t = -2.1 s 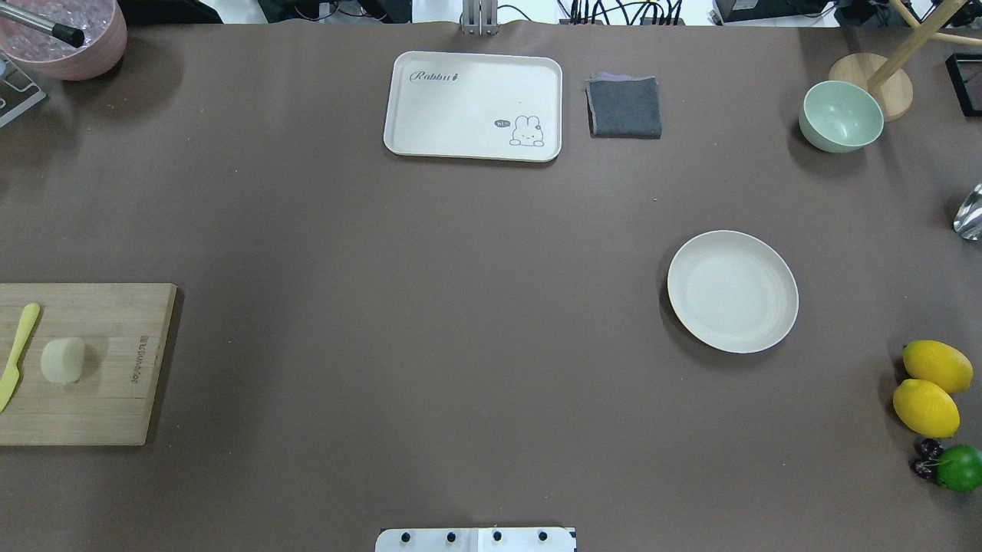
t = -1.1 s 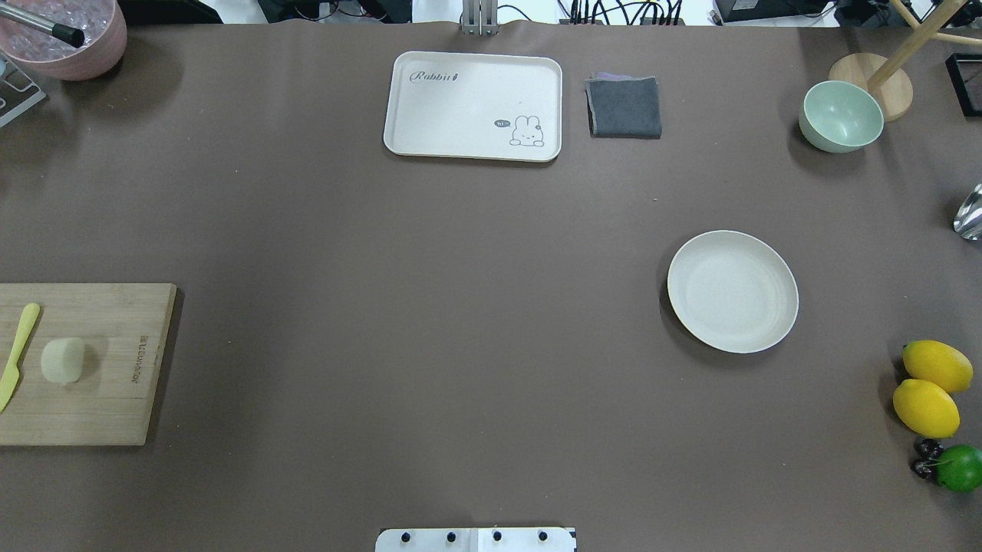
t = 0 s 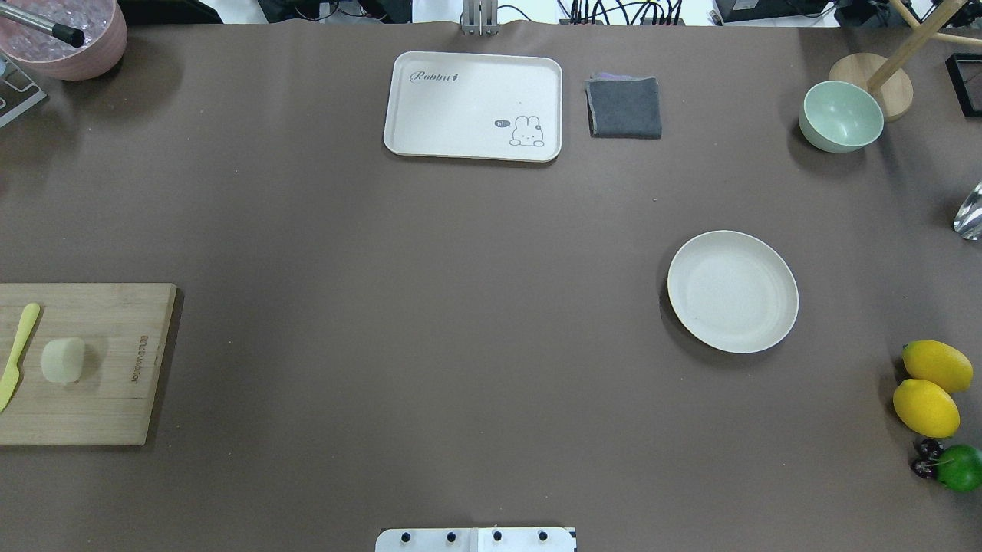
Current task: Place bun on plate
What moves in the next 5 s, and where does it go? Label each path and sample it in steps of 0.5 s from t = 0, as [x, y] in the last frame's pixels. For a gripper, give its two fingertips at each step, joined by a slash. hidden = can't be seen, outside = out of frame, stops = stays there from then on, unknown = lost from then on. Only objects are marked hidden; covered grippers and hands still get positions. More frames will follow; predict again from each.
round white plate: [733, 291] [733, 291] [733, 291] [733, 292] [733, 294] [718, 312] [642, 284] [519, 284] [452, 309] [447, 317] [447, 317]
robot's right gripper: outside [929, 255]/outside [819, 292]/[869, 296] [773, 318]/[816, 324] [774, 320]/[804, 325] [778, 319]/[782, 320] [706, 293]/[708, 294] [572, 302]/[574, 303] [511, 327]/[513, 328] [497, 319]/[527, 332] [532, 264]/[591, 286]

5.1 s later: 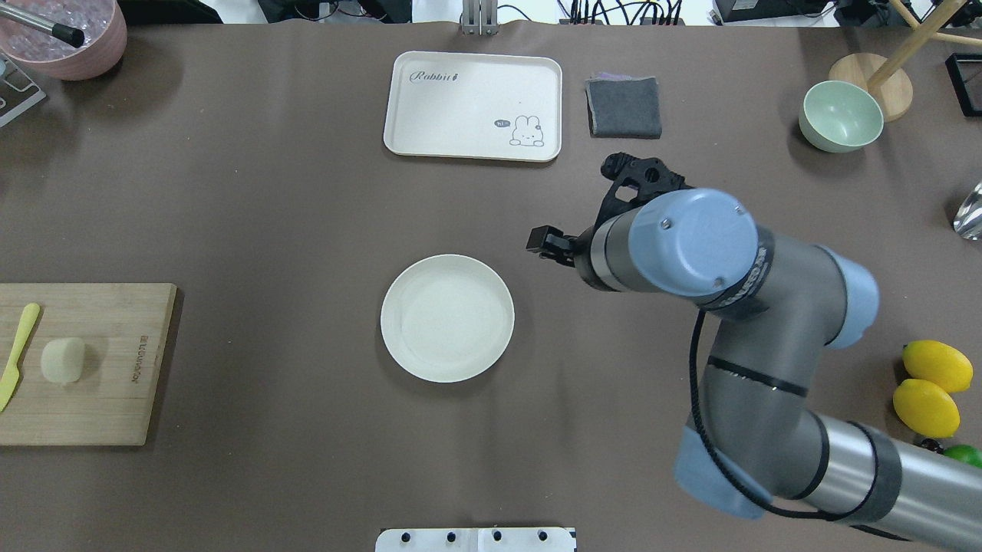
pale steamed bun: [63, 360] [63, 360] [63, 360] [63, 360] [63, 360] [63, 360] [67, 359] [176, 314] [305, 284] [423, 296] [469, 304]
robot's left gripper: outside outside/[6, 255] outside/[52, 292] [16, 328]/[73, 329] [20, 356]/[76, 357] [39, 360]/[79, 362] [64, 359]/[81, 360] [140, 328]/[155, 329] [299, 282]/[314, 281] [423, 301]/[438, 299] [439, 317]/[460, 313]
robot's right gripper: [547, 251]/[608, 273] [691, 195]/[758, 206] [866, 170]/[934, 170] outside outside outside outside outside outside outside outside

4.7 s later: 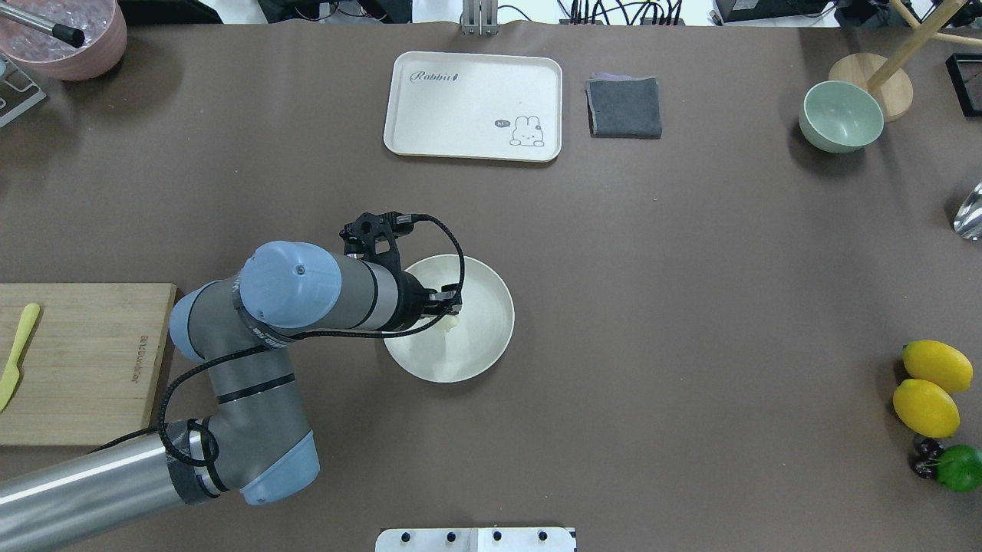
pale steamed bun: [447, 302] [481, 305] [482, 309] stops
robot's left gripper: [436, 310]/[453, 307] [432, 318]/[464, 312] [388, 298]/[443, 289] [248, 247]/[313, 250] [21, 179]/[93, 198] outside outside outside outside outside outside

